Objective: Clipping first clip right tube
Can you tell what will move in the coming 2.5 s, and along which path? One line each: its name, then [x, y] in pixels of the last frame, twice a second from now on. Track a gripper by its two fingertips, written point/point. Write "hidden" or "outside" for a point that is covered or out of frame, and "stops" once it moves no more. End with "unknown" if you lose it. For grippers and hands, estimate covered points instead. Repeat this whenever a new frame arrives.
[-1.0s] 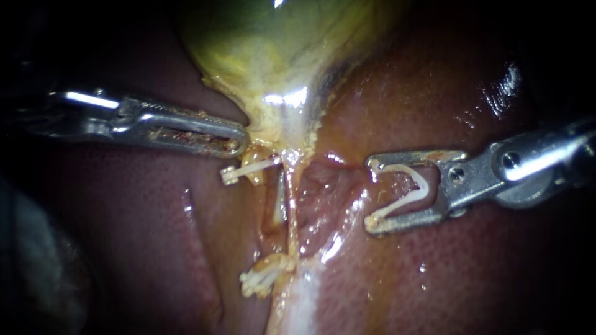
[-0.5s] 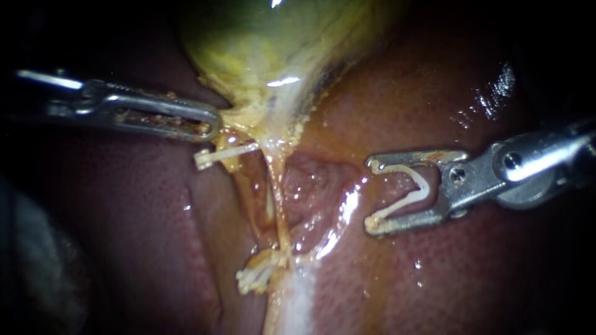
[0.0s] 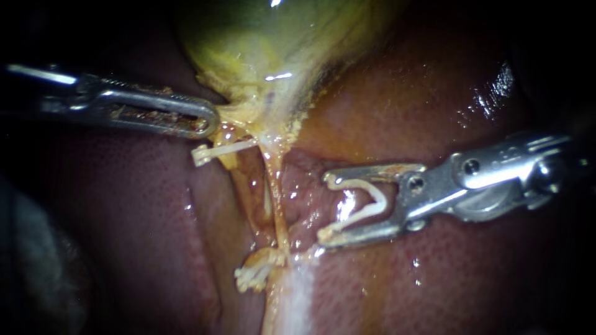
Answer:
white surgical clip: [354, 207] [293, 234] [287, 245] [281, 256] [277, 265] [280, 262]
right gripper: [325, 177]/[319, 239] [267, 209]/[258, 263] [257, 230]/[250, 271] [247, 251]/[242, 279] [239, 267]/[236, 285] [241, 264]/[239, 281]

